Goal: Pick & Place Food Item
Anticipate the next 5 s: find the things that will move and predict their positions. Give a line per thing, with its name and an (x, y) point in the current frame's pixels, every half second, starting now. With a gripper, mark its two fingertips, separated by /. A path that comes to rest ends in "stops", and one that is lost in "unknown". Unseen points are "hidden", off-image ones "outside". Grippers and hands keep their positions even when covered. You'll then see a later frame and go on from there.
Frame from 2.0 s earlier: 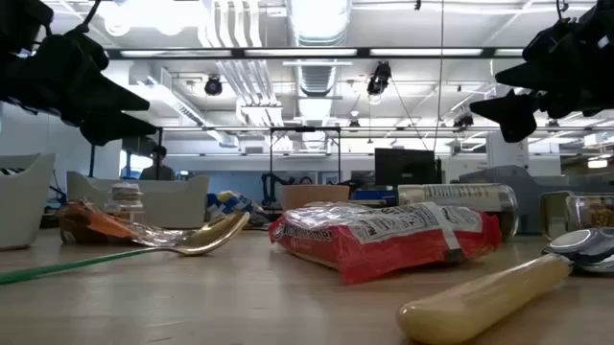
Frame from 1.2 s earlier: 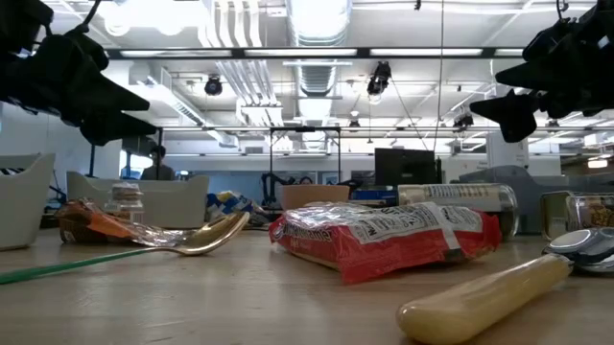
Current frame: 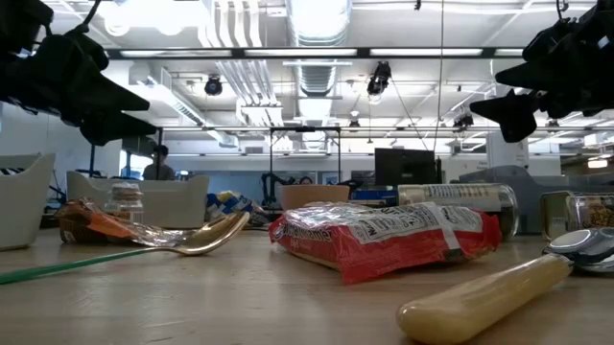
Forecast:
robot's left gripper: (155, 130)/(147, 108) (155, 130)/(147, 108) (155, 129)/(147, 107) (155, 131)/(150, 100) (153, 97)/(126, 51) (158, 129)/(136, 99) (141, 161)/(125, 144) (120, 176)/(119, 168) (122, 187)/(123, 192) (124, 198)/(122, 206) (126, 202)/(123, 208)
robot's right gripper: (495, 80)/(471, 107) (495, 80)/(471, 107) (495, 80)/(471, 107) (484, 93)/(465, 105) (476, 98)/(463, 109) (478, 36)/(463, 68) (498, 2)/(473, 35) (481, 31)/(464, 60) (481, 31)/(463, 63) (476, 39)/(460, 70) (477, 38)/(460, 70)

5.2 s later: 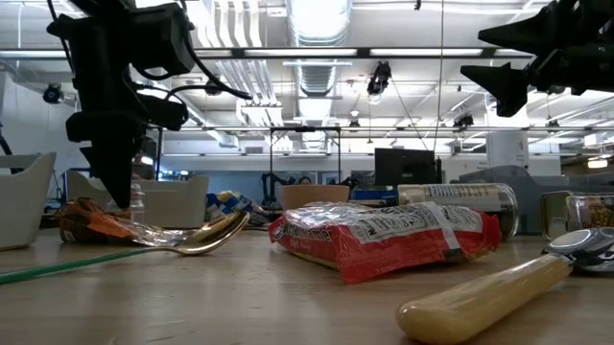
small glass spice jar: (125, 206) (125, 204) (148, 183) (177, 142) (175, 123) (153, 137) (120, 174) (118, 195) hidden hidden hidden
robot's left gripper: (126, 202)/(124, 206) (123, 201)/(122, 202) (150, 178)/(151, 175) (179, 132)/(182, 126) (167, 106)/(172, 105) (148, 127)/(157, 130) (114, 170)/(124, 174) (108, 198)/(121, 202) (112, 202)/(126, 206) stops
robot's right gripper: (477, 38)/(460, 70) (477, 38)/(460, 70) (476, 38)/(460, 70) (473, 47)/(458, 82) (468, 55)/(456, 92) stops

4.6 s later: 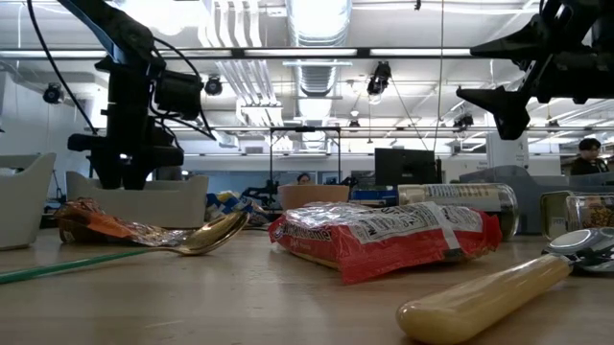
robot's left gripper: (114, 201)/(128, 205) (107, 203)/(130, 209) (110, 198)/(139, 205) (137, 171)/(158, 175) (200, 144)/(216, 136) (231, 145)/(240, 149) (251, 172)/(257, 187) (252, 179)/(257, 203) (247, 194)/(249, 222) (248, 203)/(249, 211) (249, 205)/(249, 205)
robot's right gripper: (468, 55)/(456, 93) (468, 55)/(456, 93) (468, 55)/(456, 93) (468, 55)/(456, 93) (468, 55)/(456, 93) (468, 56)/(456, 94) (464, 67)/(453, 103) stops

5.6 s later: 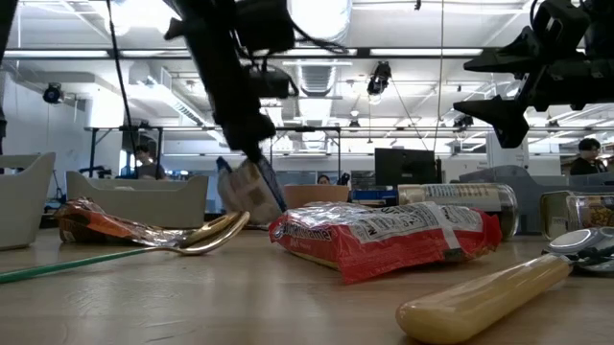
blue and white snack bag: (251, 194) (249, 174) (248, 155) (246, 135) (200, 79) (112, 44) (40, 38) hidden hidden hidden (5, 151)
robot's left gripper: (257, 155)/(257, 155) (255, 120)/(255, 120) (251, 116)/(251, 116) (241, 80)/(241, 80) (200, 16)/(200, 16) outside outside outside outside outside outside

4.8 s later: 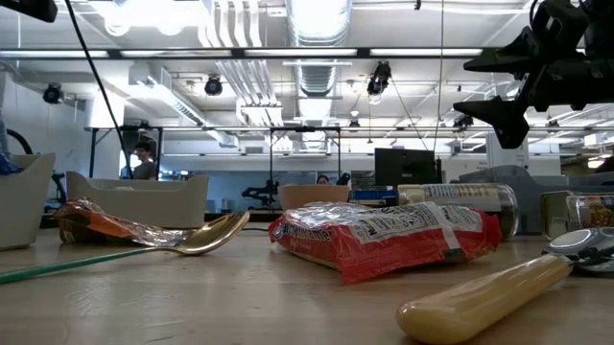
blue and white snack bag: (5, 151) hidden hidden (7, 153) (8, 165) (8, 167) (9, 169) (11, 168) (15, 168) stops
robot's left gripper: outside outside outside (1, 101)/(1, 101) outside (0, 124)/(0, 124) (15, 126)/(1, 125) (19, 127)/(3, 126) (33, 123)/(22, 127) (47, 126)/(37, 132) (31, 125)/(21, 129)

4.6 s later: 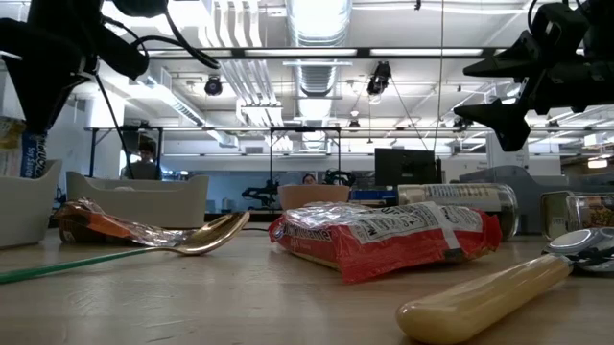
black cable tie: (251, 229) (251, 229) (251, 229) (251, 229) (251, 229) (251, 229) (251, 229) (252, 229) (253, 230) (279, 175) (310, 106)
robot's left gripper: (47, 126)/(37, 132) (27, 125)/(16, 128) (38, 121)/(31, 122) (105, 117)/(107, 114) (201, 114)/(201, 100) (245, 162)/(245, 163) (253, 211)/(251, 218) (260, 225)/(256, 232) (255, 241)/(255, 242) (268, 197)/(268, 197) (347, 38)/(347, 38)

